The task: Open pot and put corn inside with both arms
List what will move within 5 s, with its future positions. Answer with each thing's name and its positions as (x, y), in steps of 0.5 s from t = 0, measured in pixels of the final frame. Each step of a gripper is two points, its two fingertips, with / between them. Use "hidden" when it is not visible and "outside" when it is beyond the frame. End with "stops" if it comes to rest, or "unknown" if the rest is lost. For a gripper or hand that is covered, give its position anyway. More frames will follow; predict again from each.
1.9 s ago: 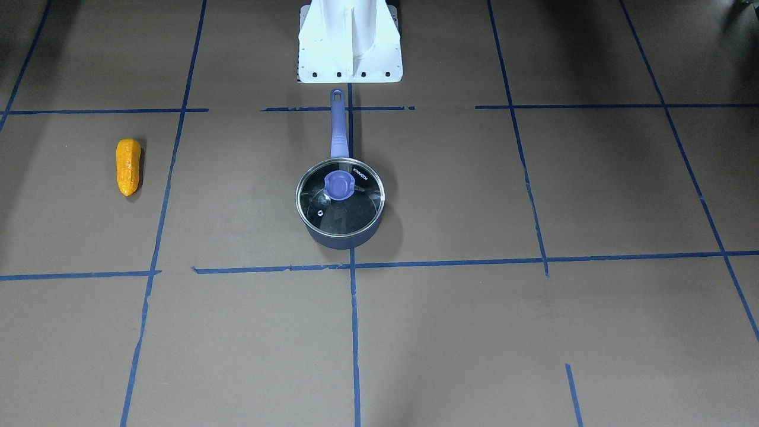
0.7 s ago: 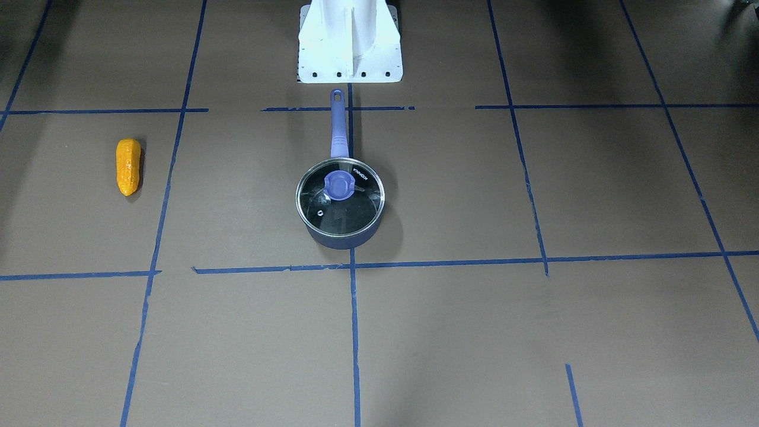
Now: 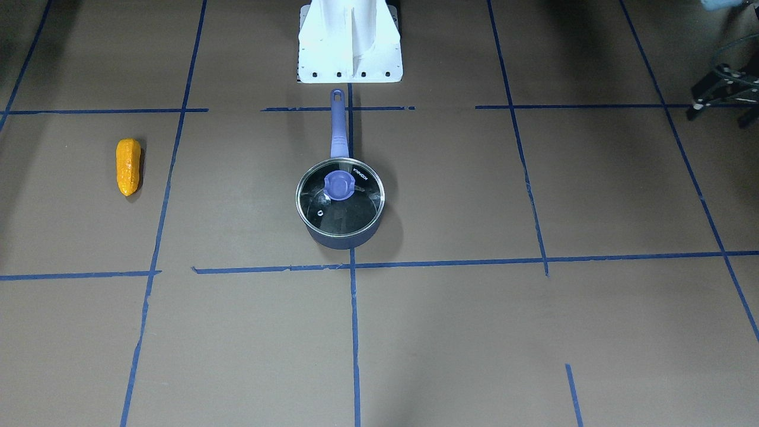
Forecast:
glass lid with blue knob: (340, 196) (340, 196) (340, 196) (340, 196) (340, 196) (340, 196) (340, 196) (340, 196) (339, 193) (337, 190) (380, 188)
robot's left gripper: (739, 125)/(691, 117) (630, 112)/(581, 109) (492, 108)/(444, 107) (406, 142)/(358, 143) (369, 157)/(322, 159) (362, 169)/(316, 171) (363, 177)/(317, 179) (361, 188)/(316, 191) (356, 188)/(318, 190) (349, 180)/(319, 181) (376, 168)/(346, 169)

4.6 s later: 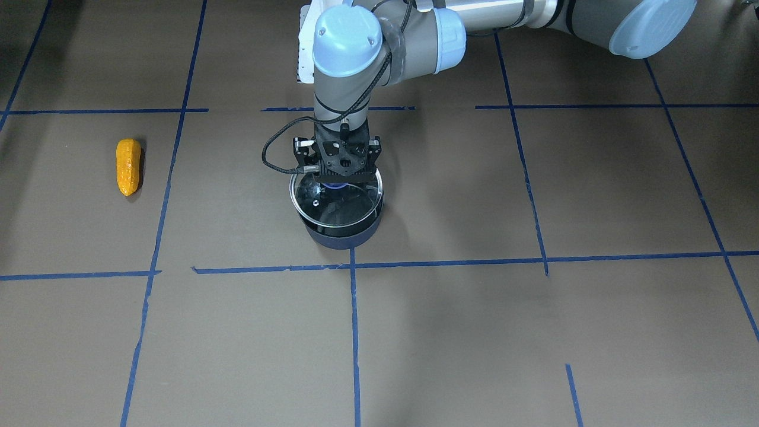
glass lid with blue knob: (337, 190) (390, 187) (443, 185) (468, 187) (463, 195) stops
robot's left gripper: (349, 178)/(319, 179) (390, 167)/(360, 168) (466, 168)/(437, 167) (486, 181)/(459, 181) (474, 187)/(448, 189) (476, 187)/(451, 189) (481, 187)/(452, 189) (485, 182)/(446, 184) (486, 178)/(446, 179) (489, 178)/(449, 179) (492, 179)/(452, 181)
robot's right gripper: outside outside outside outside (30, 200)/outside (90, 199)/(51, 198) (111, 195)/(71, 194) (125, 194)/(86, 193) (146, 190)/(106, 189) (142, 177)/(103, 175) (148, 169)/(109, 167)

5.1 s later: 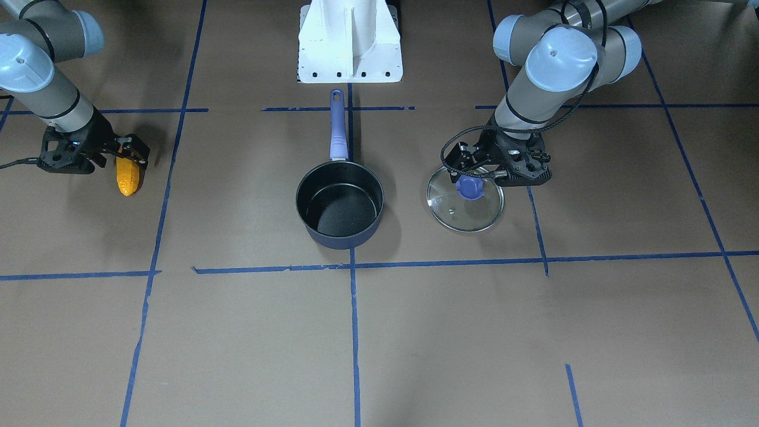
yellow corn cob: (128, 166) (130, 166) (139, 167) (167, 171) (200, 176) (286, 187) (322, 187) (337, 191) (337, 198) (338, 205) (338, 205)
robot's left gripper: (493, 179)/(453, 181) (502, 176)/(462, 178) (532, 157)/(488, 160) (586, 157)/(539, 156) (661, 160)/(611, 156) (723, 154)/(671, 147) (741, 150)/(690, 143) (742, 150)/(690, 143) (742, 150)/(690, 143) (742, 151)/(691, 144) (758, 151)/(707, 146)
robot's right gripper: (149, 168)/(110, 166) (144, 168)/(124, 167) (147, 164)/(131, 164) (160, 166)/(144, 166) (217, 172)/(198, 172) (295, 187)/(276, 186) (339, 186)/(320, 184) (349, 187)/(330, 185) (370, 190)/(328, 187) (375, 188)/(329, 186) (358, 175)/(309, 174)

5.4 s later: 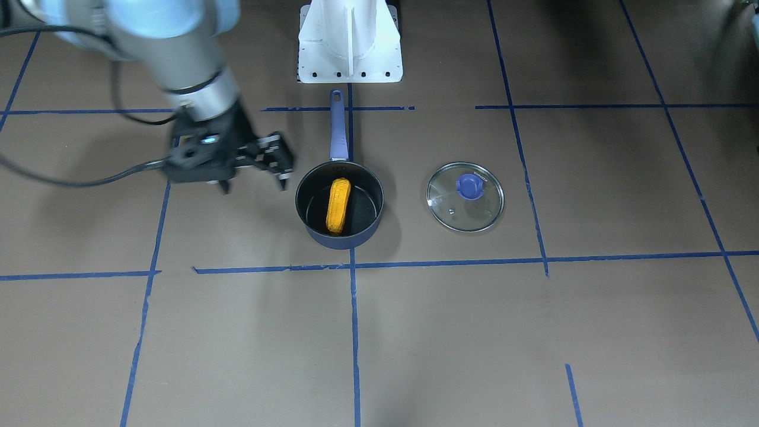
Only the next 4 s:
robot's right gripper: (285, 187)/(233, 190) (173, 206)/(118, 216) (84, 214)/(27, 227) outside outside outside outside outside outside

